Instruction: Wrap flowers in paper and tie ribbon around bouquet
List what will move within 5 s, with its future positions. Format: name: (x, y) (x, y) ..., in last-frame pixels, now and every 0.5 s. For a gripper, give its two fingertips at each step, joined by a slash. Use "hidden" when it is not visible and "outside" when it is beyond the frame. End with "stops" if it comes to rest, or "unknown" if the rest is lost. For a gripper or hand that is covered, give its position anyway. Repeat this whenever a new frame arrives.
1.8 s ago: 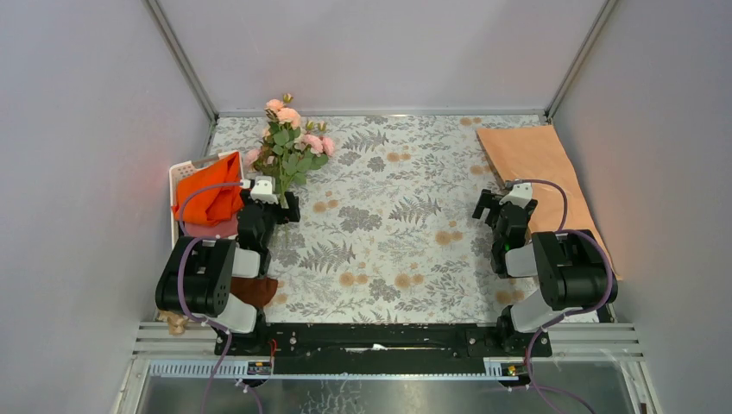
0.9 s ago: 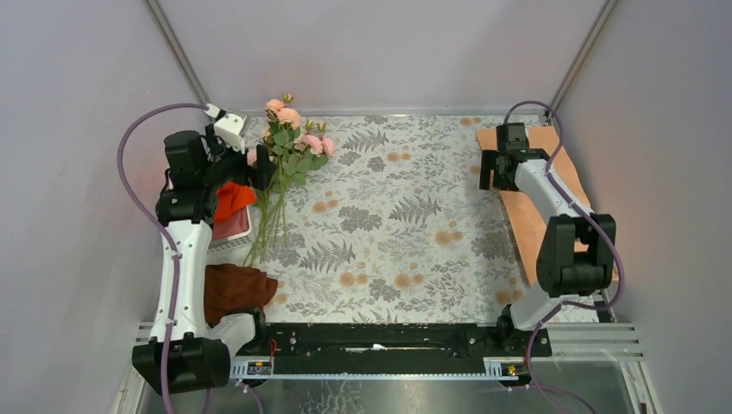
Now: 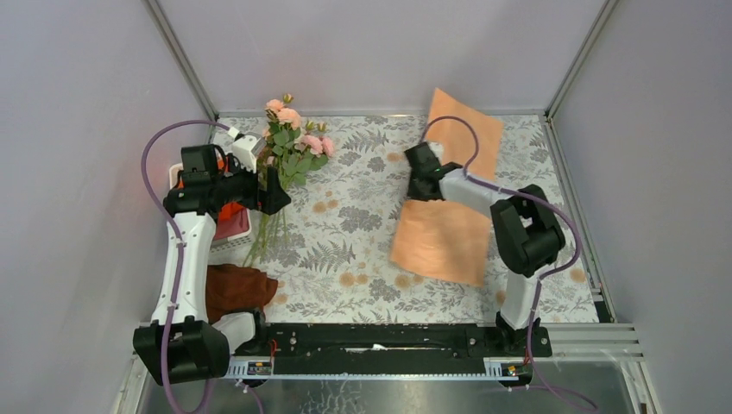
orange and tan wrapping paper: (451, 194) (405, 198) (387, 199) (387, 199) (387, 197) (387, 193) (365, 180) (348, 169) (387, 174) (425, 186) (423, 203)
robot's left gripper: (265, 187)/(291, 199) (282, 204)/(302, 220) (357, 270)/(352, 300) (370, 274)/(366, 292) (371, 278)/(371, 278) (371, 230)/(371, 230) (269, 151)/(269, 151) (246, 168)/(246, 168) (242, 166)/(242, 166) (294, 175)/(294, 175) (298, 187)/(309, 194)
robot's right gripper: (415, 195)/(415, 195) (361, 198)/(382, 199) (410, 249)/(430, 253) (410, 251)/(429, 255) (413, 251)/(431, 254) (415, 247)/(434, 250) (416, 226)/(434, 235) (406, 188)/(417, 200) (430, 188)/(430, 188) (497, 211)/(497, 211) (520, 190)/(545, 209)

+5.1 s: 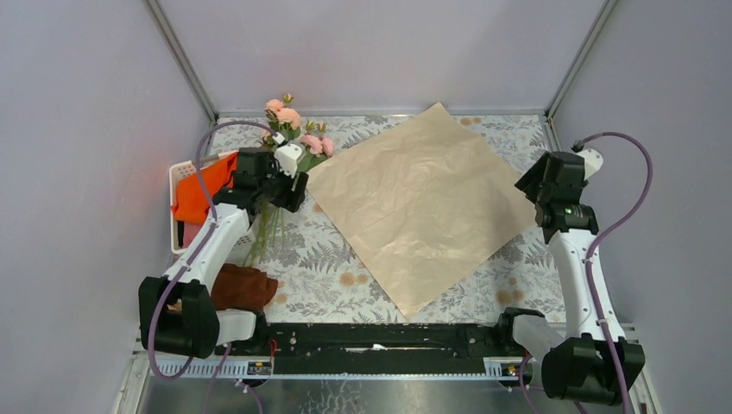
peach rose stem: (279, 160) (279, 160) (277, 158) (276, 156) (277, 148) (288, 145) (294, 146) (294, 156) (356, 163) (421, 170) (430, 170)
peach rose spray with bud: (273, 158) (273, 158) (272, 154) (270, 151) (271, 140) (282, 138) (289, 139) (285, 146) (274, 146) (264, 146) (320, 120)
robot's left gripper: (284, 185)/(305, 197) (278, 186)/(291, 186) (283, 193)/(288, 193) (270, 181)/(270, 181) (267, 171)/(267, 171) (281, 185)/(281, 185) (284, 187)/(284, 187) (275, 187)/(275, 187) (260, 184)/(260, 184) (260, 179)/(260, 179) (300, 159)/(300, 159)
robot's right gripper: (524, 179)/(544, 193) (459, 202)/(475, 207) (458, 203)/(475, 208) (460, 200)/(477, 205) (422, 196)/(437, 199) (289, 161)/(299, 164) (285, 167)/(289, 170) (293, 177)/(293, 177) (362, 139)/(362, 139) (420, 180)/(431, 182) (353, 149)/(374, 152)

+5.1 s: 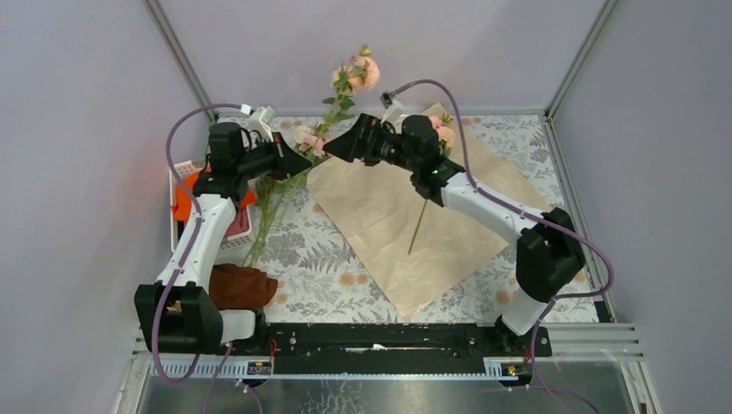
peach rose spray with bud: (334, 114) (362, 111) (423, 130) (455, 149) (457, 165) stops
pink rose spray with broad leaves: (296, 175) (296, 175) (296, 175) (296, 175) (296, 175) (295, 169) (285, 119) (287, 109) (386, 130) (442, 147) (442, 161)
robot's left gripper: (311, 161)/(311, 161) (320, 171)/(333, 174) (262, 182)/(290, 186) (269, 197)/(280, 199) (277, 199)/(282, 201) (280, 197)/(280, 197) (284, 153)/(284, 153) (302, 156)/(302, 156) (284, 166)/(303, 167) (267, 197)/(283, 201) (275, 198)/(286, 202)
robot's right gripper: (326, 146)/(343, 149) (324, 150)/(324, 150) (421, 155)/(421, 155) (438, 178)/(449, 181) (447, 167)/(460, 169) (449, 171)/(463, 173) (374, 179)/(389, 175) (292, 186)/(306, 183) (357, 187)/(357, 187) (426, 187)/(436, 190) (436, 176)/(454, 178)

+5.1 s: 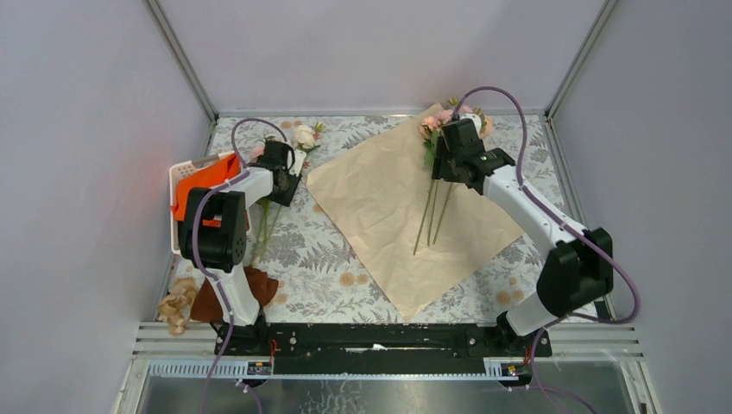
white rose stem: (289, 175) (291, 141) (304, 106) (358, 119) (430, 141) (443, 168) stops
brown rose stem: (269, 190) (269, 190) (269, 190) (269, 190) (269, 190) (269, 190) (271, 184) (305, 124) (345, 140) (427, 177) (429, 177)
robot's left gripper: (276, 199)/(286, 203) (285, 191)/(285, 191) (313, 140)/(313, 140) (324, 154)/(328, 153) (268, 166)/(298, 175) (261, 187)/(277, 193) (270, 177)/(270, 177) (298, 137)/(298, 137) (316, 155)/(331, 154) (261, 179)/(291, 180) (272, 198)/(275, 198)
robot's right gripper: (438, 172)/(456, 174) (437, 181)/(456, 183) (329, 191)/(350, 183) (309, 179)/(309, 179) (418, 195)/(418, 195) (432, 194)/(447, 195) (435, 181)/(451, 182) (317, 197)/(340, 189) (316, 191)/(316, 191) (405, 185)/(422, 187) (416, 177)/(439, 177)

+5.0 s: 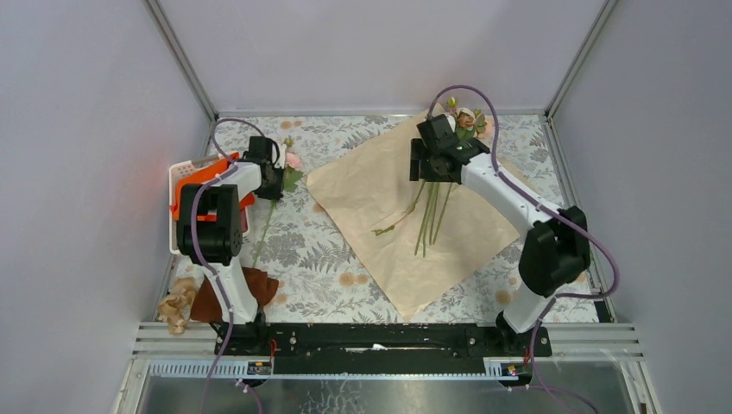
orange and tan wrapping paper: (424, 206) (424, 206) (424, 206) (424, 206) (424, 206) (414, 215) (403, 224) stops
peach rose stem: (430, 170) (430, 170) (430, 170) (430, 170) (430, 170) (408, 178) (385, 186) (386, 187) (388, 189) (396, 190) (397, 190)
peach rose spray with bud: (457, 167) (457, 167) (457, 167) (457, 167) (457, 167) (436, 174) (415, 180) (415, 182) (416, 182) (423, 182) (423, 182)
pink rose spray with broad leaves: (441, 164) (441, 164) (441, 164) (441, 164) (441, 164) (421, 171) (400, 179) (400, 180) (402, 181) (410, 182) (411, 182)
white rose stem: (443, 168) (443, 168) (443, 168) (443, 168) (443, 168) (422, 178) (400, 188) (400, 191) (401, 192) (410, 198) (411, 198)
brown rose stem: (429, 177) (429, 177) (429, 177) (429, 177) (429, 177) (409, 188) (388, 199) (390, 201) (394, 200) (412, 197) (413, 197)
pink rose spray with long stem: (277, 191) (261, 129) (320, 131) (364, 153) (397, 173) (384, 182) (369, 191) (368, 194) (374, 194) stops
robot's left gripper: (272, 198)/(276, 198) (263, 140)/(263, 140) (333, 147)/(333, 147) (301, 185)/(324, 173) (316, 222)/(337, 206) (335, 213)/(335, 213) (319, 238)/(319, 238) (316, 236)/(316, 236) (314, 237)/(314, 237) stops
robot's right gripper: (415, 177)/(439, 177) (372, 204)/(400, 194) (310, 198)/(313, 197) (388, 183)/(406, 187) (433, 168)/(463, 175) (435, 175)/(458, 180) (391, 199)/(408, 196) (403, 191)/(420, 185) (371, 235)/(373, 234) (398, 241)/(404, 237) (369, 309)/(382, 277)

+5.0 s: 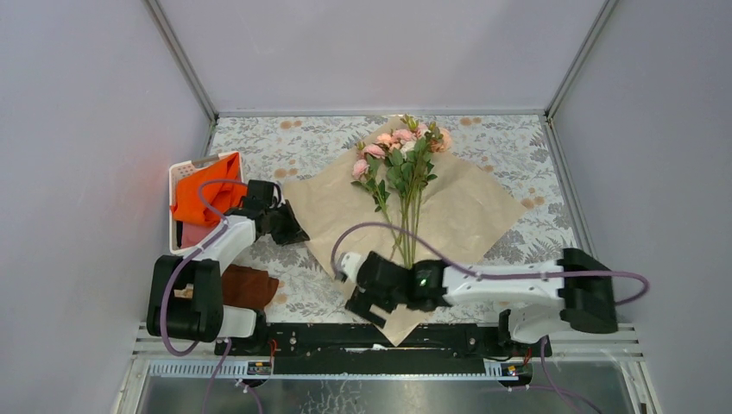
orange and tan wrapping paper: (400, 223) (399, 223) (397, 222) (397, 222) (397, 222) (397, 220) (397, 209) (397, 207) stops
robot's left gripper: (309, 237)/(309, 237) (287, 231)/(312, 220) (374, 274)/(367, 309) (380, 309)/(361, 336) (385, 308)/(375, 324) (380, 312)/(380, 312) (390, 256)/(390, 256) (382, 249)/(382, 249) (381, 248)/(381, 250) (364, 240)/(366, 265) (350, 263)/(350, 268)
robot's right gripper: (368, 312)/(382, 281) (384, 331)/(403, 304) (421, 244)/(452, 240) (425, 253)/(455, 251) (421, 254)/(451, 253) (423, 254)/(452, 252) (416, 233)/(442, 226) (403, 257)/(419, 245) (403, 273)/(405, 272) (405, 265)/(405, 265) (409, 259)/(409, 259)

